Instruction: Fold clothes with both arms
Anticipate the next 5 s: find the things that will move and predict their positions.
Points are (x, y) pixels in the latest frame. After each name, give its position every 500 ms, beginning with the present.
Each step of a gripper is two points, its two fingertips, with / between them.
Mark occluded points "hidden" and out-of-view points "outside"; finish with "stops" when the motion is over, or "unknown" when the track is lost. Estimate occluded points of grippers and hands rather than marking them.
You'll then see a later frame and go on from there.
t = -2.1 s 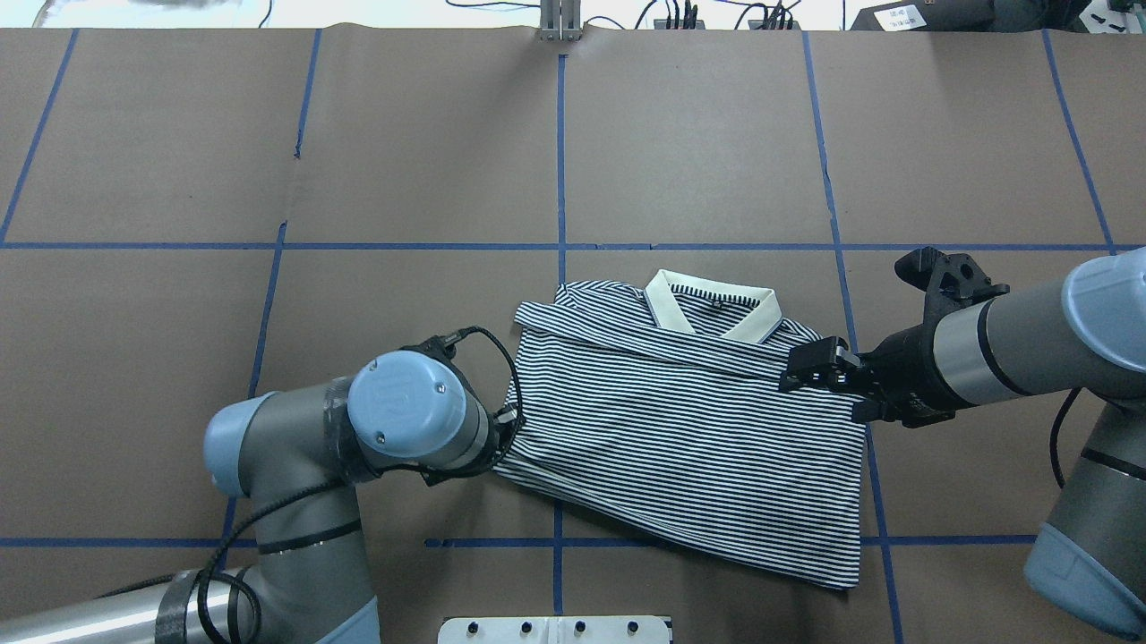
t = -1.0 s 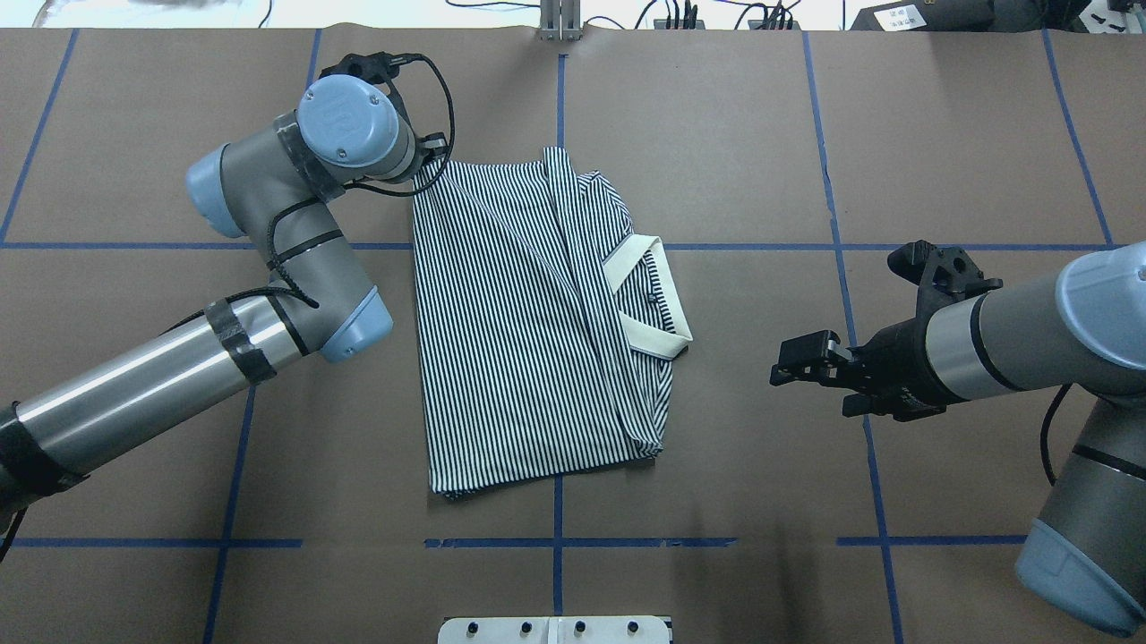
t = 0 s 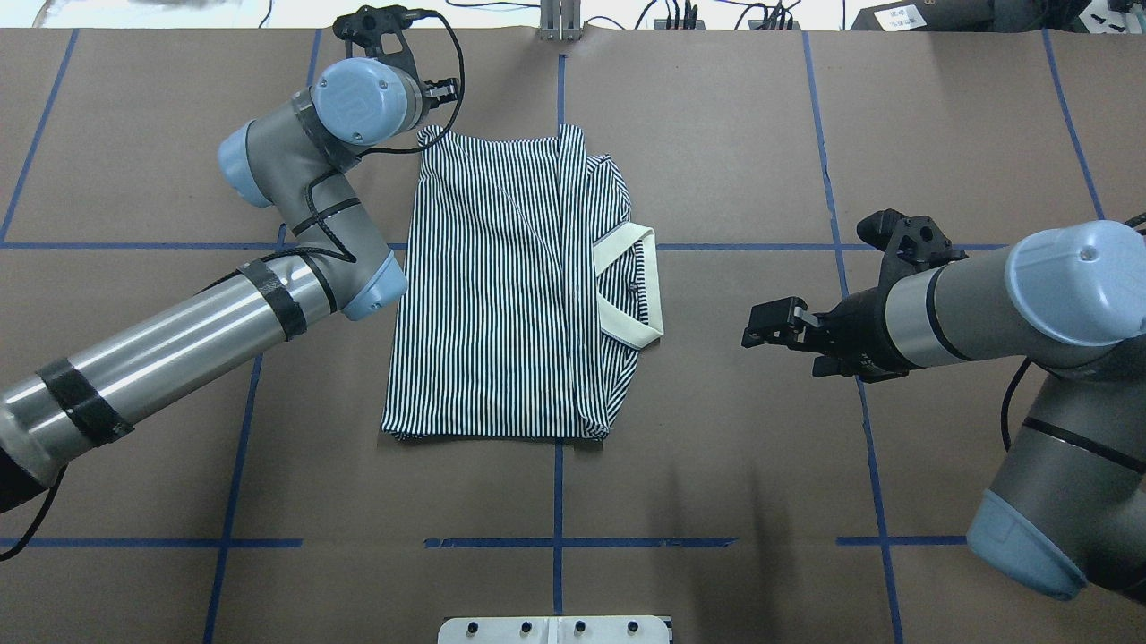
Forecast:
robot's left gripper: (395, 106)/(441, 97) (356, 139)/(417, 129) (291, 193)/(356, 189) (243, 231)/(309, 232) stops
robot's right gripper: (746, 340)/(810, 367) (689, 320)/(760, 332) (595, 335)/(666, 335) (549, 360)/(617, 357) (565, 389)/(630, 379) (568, 399)/(633, 388) (581, 403)/(645, 389) (611, 388)/(674, 371) (650, 378)/(715, 359) (591, 360)/(655, 338) (583, 387)/(644, 364)

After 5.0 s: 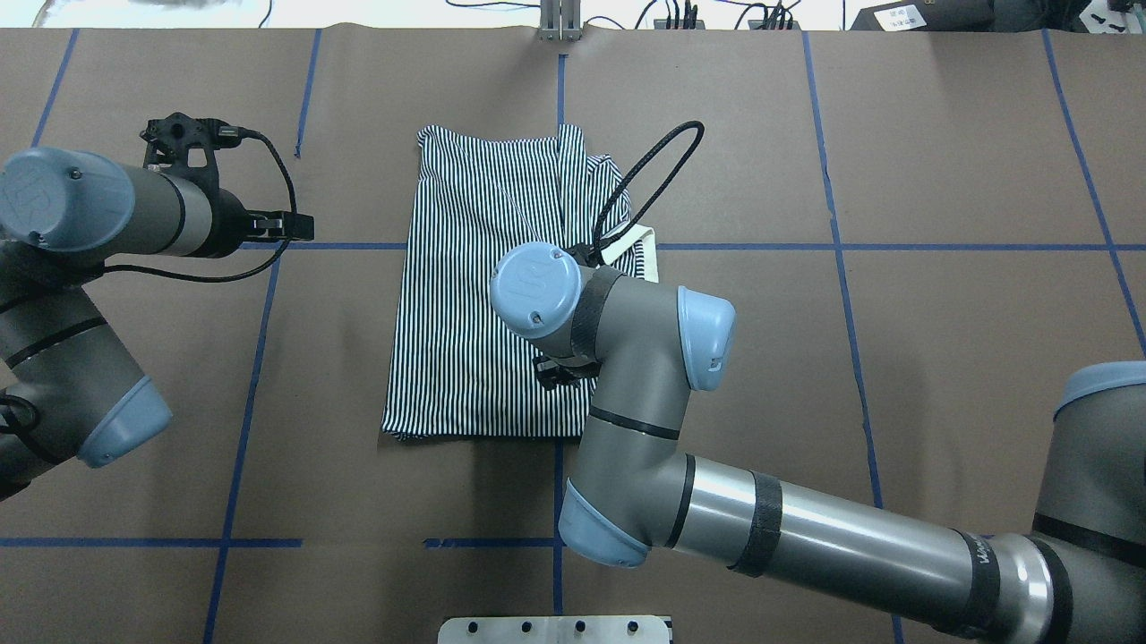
striped polo shirt: (514, 288) (514, 288) (530, 291) (535, 292) (535, 292) (535, 292) (536, 291) (562, 280) (571, 277) stops
robot's right gripper: (583, 386)/(644, 363) (596, 393)/(656, 369) (651, 376)/(711, 350) (712, 364)/(772, 334) (628, 310)/(687, 281) (582, 290)/(638, 262) (595, 290)/(649, 261) (655, 250)/(708, 218) (736, 198)/(788, 161) (683, 166)/(738, 132) (598, 160)/(652, 130)

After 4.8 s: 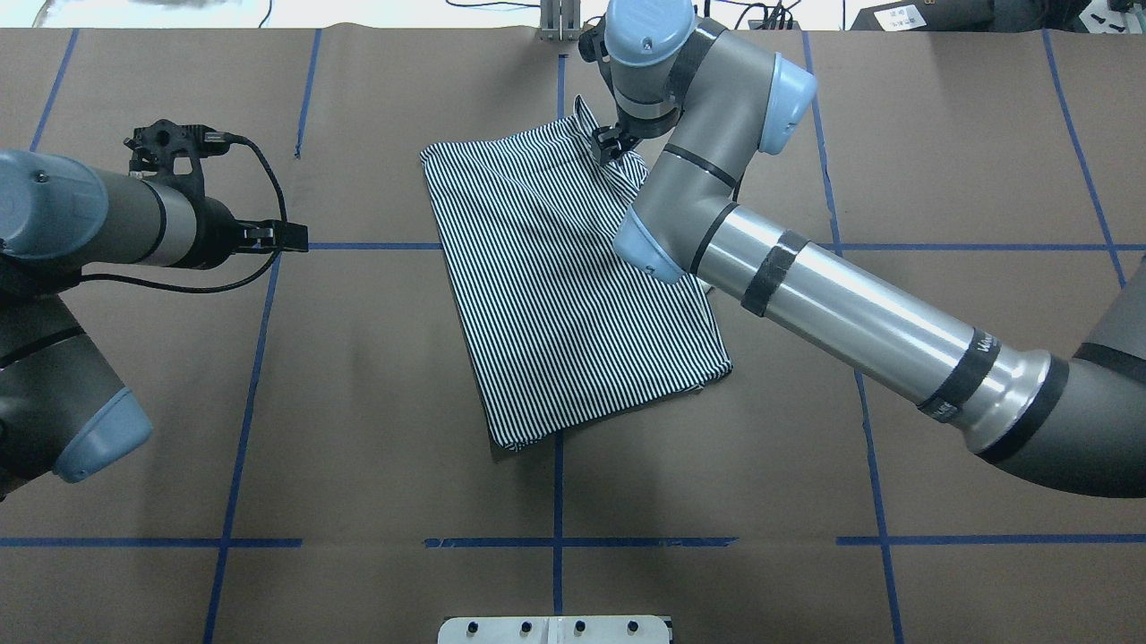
robot's left gripper: (237, 245)/(304, 244) (232, 241)/(299, 240) (229, 242)/(296, 240) (231, 242)/(298, 240) (251, 249)/(317, 241) (373, 336)/(437, 306) (446, 428)/(505, 385) (478, 458)/(530, 411) (481, 473)/(531, 428) (490, 469)/(534, 428) (490, 455)/(534, 416)
robot's right gripper: (619, 159)/(674, 129) (578, 165)/(630, 135) (590, 170)/(640, 141) (638, 140)/(690, 112) (662, 117)/(716, 93) (681, 149)/(742, 134) (725, 184)/(789, 178) (732, 189)/(796, 185) stops

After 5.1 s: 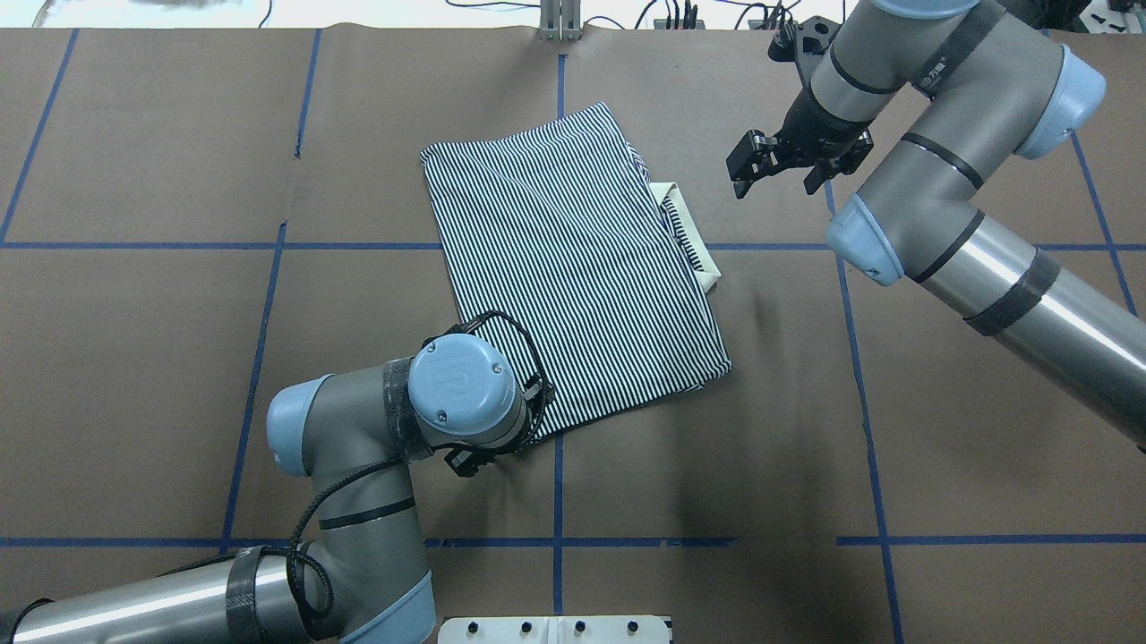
striped polo shirt: (571, 277) (571, 277) (566, 283) (561, 289) (555, 294) (549, 297) stops
robot's left gripper: (491, 453)/(533, 414) (501, 444)/(526, 420) (511, 434)/(512, 433) (477, 443)/(479, 442) (456, 449)/(457, 448) (438, 451)/(439, 450) stops
robot's right gripper: (739, 194)/(803, 190) (741, 195)/(804, 191) (740, 196)/(804, 192) (729, 218)/(795, 220) (668, 296)/(736, 318) (610, 380)/(674, 413) (593, 379)/(651, 417) (596, 378)/(651, 418) (611, 382)/(665, 421) (616, 385)/(663, 420) (617, 388)/(655, 415)

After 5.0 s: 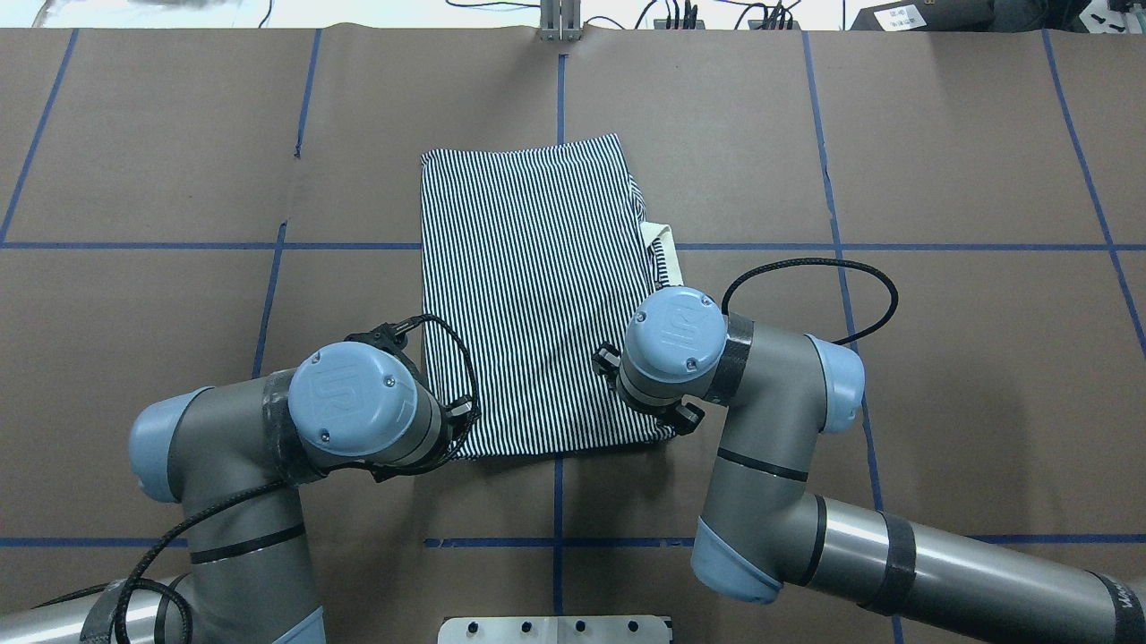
striped polo shirt: (546, 299) (543, 299) (541, 299) (541, 316) (542, 339) (543, 339) (544, 313) (547, 288) (549, 259) stops
robot's left gripper: (440, 444)/(441, 443) (439, 443)/(441, 442) (440, 443)/(441, 442) (441, 458)/(442, 457) (445, 497)/(447, 496) (448, 464)/(450, 463) (443, 357)/(444, 356) (440, 303)/(441, 302) (397, 185)/(411, 175) (326, 148)/(378, 115) (288, 158)/(345, 129)
robot's right gripper: (617, 387)/(656, 415) (627, 398)/(630, 400) (618, 394)/(621, 396) (634, 411)/(636, 413) (625, 453)/(628, 455) (627, 415)/(630, 417) (618, 342)/(621, 344) (607, 291)/(610, 292) (605, 197)/(608, 199) (620, 138)/(664, 162) (587, 145)/(647, 168)

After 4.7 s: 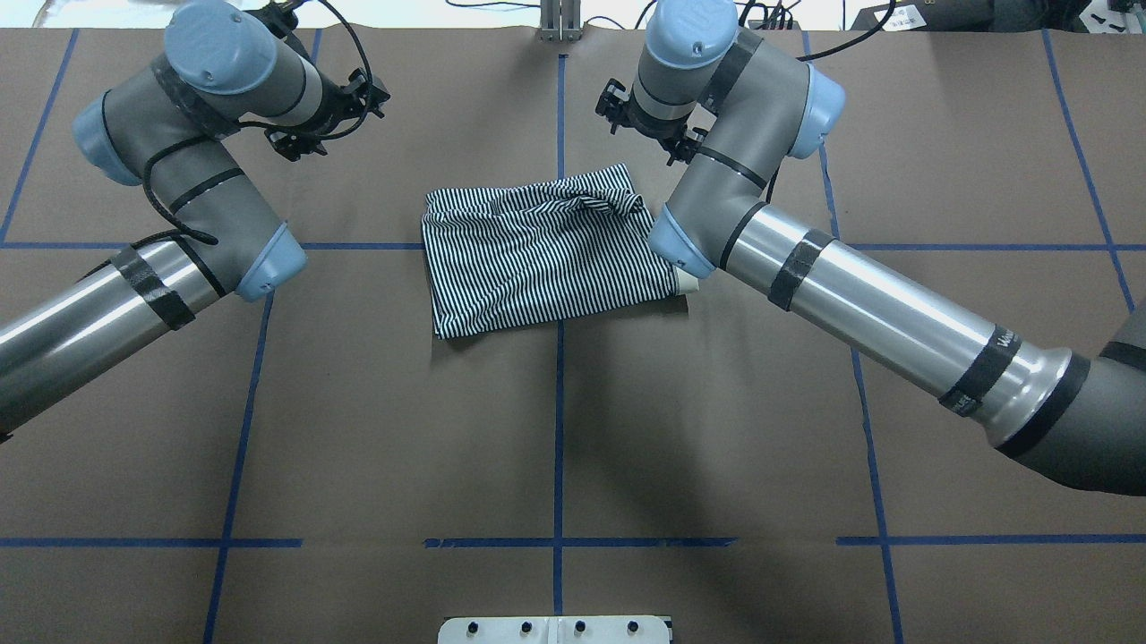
robot's left gripper: (320, 150)/(373, 118) (265, 157)/(324, 130) (252, 155)/(311, 129) (245, 153)/(304, 127) (244, 154)/(304, 127) (327, 173)/(385, 148) (405, 195)/(455, 172) (440, 207)/(468, 194) (440, 205)/(469, 192) (439, 197)/(475, 179) (441, 187)/(477, 168)
robot's right gripper: (612, 126)/(665, 154) (569, 186)/(633, 197) (545, 239)/(606, 227) (569, 208)/(625, 189) (598, 139)/(654, 119) (591, 105)/(650, 88) (612, 98)/(675, 89) (638, 99)/(702, 93) (642, 101)/(705, 95) stops

